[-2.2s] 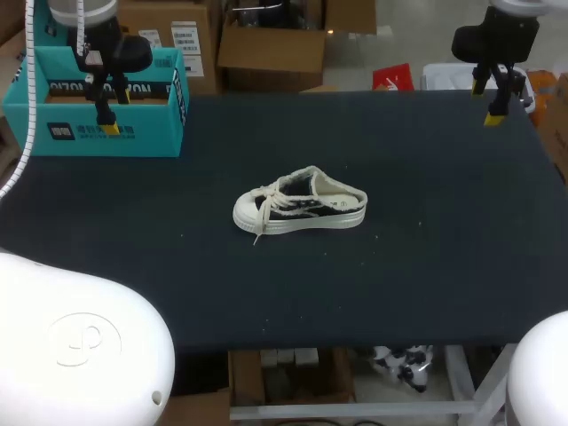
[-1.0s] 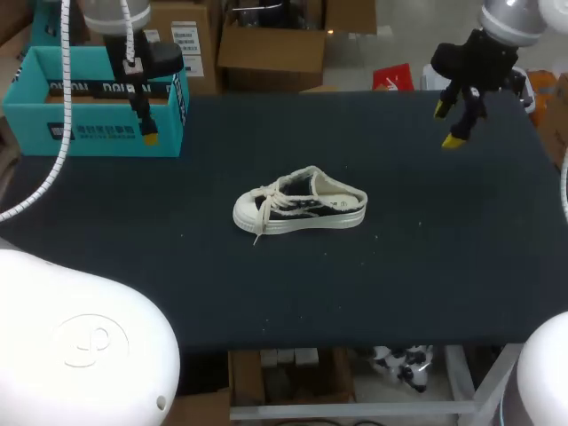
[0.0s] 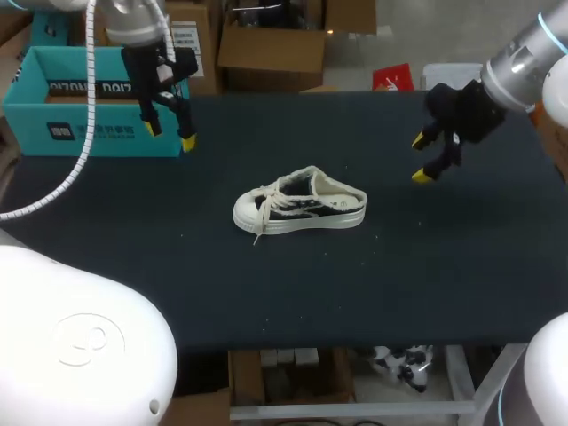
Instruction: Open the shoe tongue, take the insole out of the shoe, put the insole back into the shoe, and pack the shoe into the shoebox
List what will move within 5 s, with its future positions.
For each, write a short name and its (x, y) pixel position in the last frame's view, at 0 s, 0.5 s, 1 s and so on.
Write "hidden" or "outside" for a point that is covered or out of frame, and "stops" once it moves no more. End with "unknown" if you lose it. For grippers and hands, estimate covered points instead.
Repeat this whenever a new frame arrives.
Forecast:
robot's left gripper: (173, 135) (215, 152) (227, 157) (241, 161) (250, 166) (255, 168) (263, 169) (298, 170) (308, 179) (305, 176) (270, 171)
robot's right gripper: (420, 159) (397, 189) (378, 196) (364, 199) (355, 203) (349, 208) stops

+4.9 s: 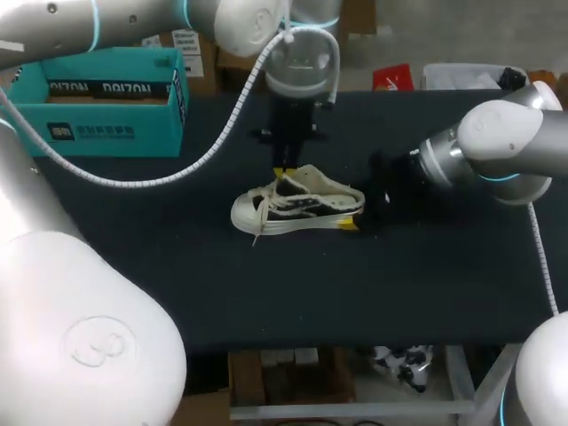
robot's left gripper: (280, 171) (251, 181) (255, 174) (266, 159) (273, 157) (291, 164) (301, 188) (303, 205) (303, 216) (302, 216) (305, 212)

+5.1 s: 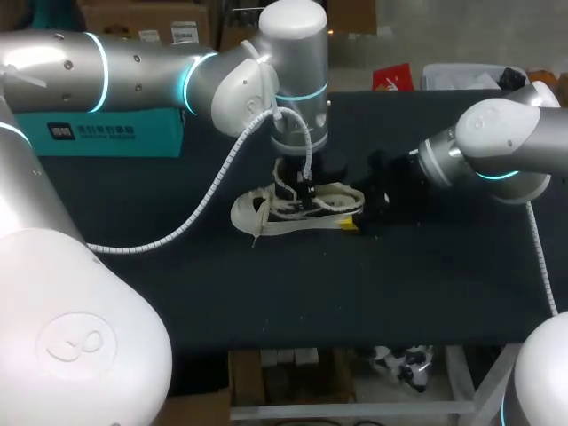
blue and white insole: (299, 209) (301, 205) (301, 204) (301, 201) (304, 193) (305, 189) (305, 189) (309, 185) (315, 179) (333, 157) (333, 128)
robot's left gripper: (305, 210) (308, 202) (309, 198) (310, 196) (312, 173) (318, 172) (327, 175) (335, 168) (337, 160) (349, 133) (348, 99)
robot's right gripper: (346, 209) (346, 207) (346, 206) (347, 206) (345, 208) (345, 208) (345, 208) (345, 208) (346, 207) (366, 202) (384, 173)

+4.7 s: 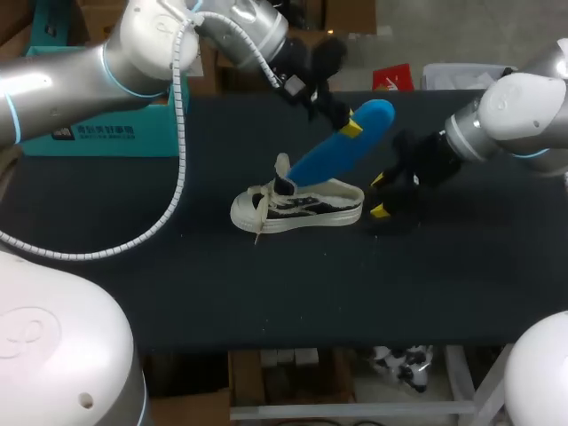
black and white canvas shoe: (297, 201) (297, 201) (297, 201) (297, 201) (297, 201) (297, 201) (297, 198) (299, 187) (299, 192) (303, 197) (312, 200)
blue and white insole: (340, 146) (328, 116) (270, 117) (193, 143) (163, 166) (157, 176) (160, 172) (183, 142) (202, 122) (206, 121) (214, 122)
robot's left gripper: (353, 124) (335, 86) (277, 83) (201, 107) (168, 131) (164, 141) (165, 140) (190, 108) (215, 90) (218, 90) (224, 93)
robot's right gripper: (379, 196) (379, 160) (357, 147) (330, 156) (319, 162) (313, 170) (311, 174) (313, 167) (315, 177) (319, 183) (331, 183)

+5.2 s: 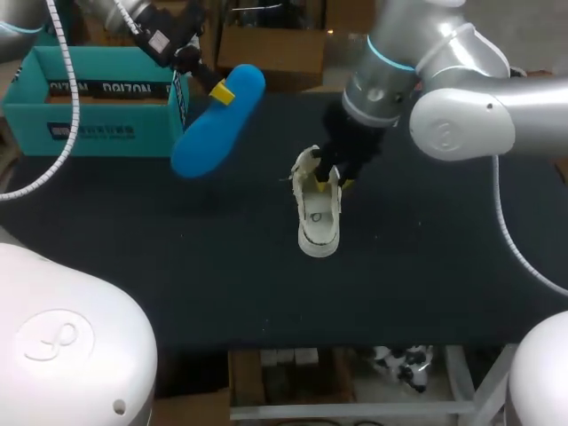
blue and white insole: (217, 122) (228, 122) (246, 136) (262, 145) (277, 151) (280, 142) (284, 140) (287, 140) (287, 138) (289, 143) (304, 164)
robot's left gripper: (227, 92) (233, 89) (244, 96) (267, 118) (273, 123) (268, 110) (269, 99) (273, 100) (272, 100) (274, 108) (292, 139)
robot's right gripper: (336, 183) (349, 181) (360, 184) (381, 186) (367, 194) (370, 198) (360, 204) (361, 209) (357, 207) (353, 212) (351, 214)

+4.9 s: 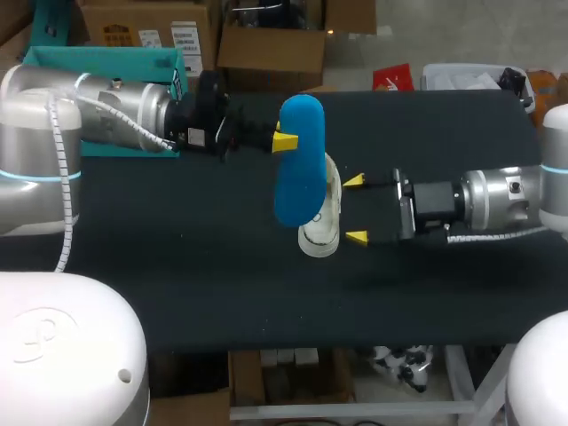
blue and white insole: (300, 162) (318, 174) (325, 179) (333, 184) (335, 186) (342, 190) (339, 192) (336, 195) (334, 200) stops
robot's left gripper: (289, 136) (308, 155) (324, 165) (326, 168) (320, 168) (274, 149) (264, 135) (271, 136) (276, 138) (282, 140) (283, 140)
robot's right gripper: (352, 213) (345, 216) (339, 212) (341, 207) (344, 207) (348, 206) (347, 206) (339, 215) stops

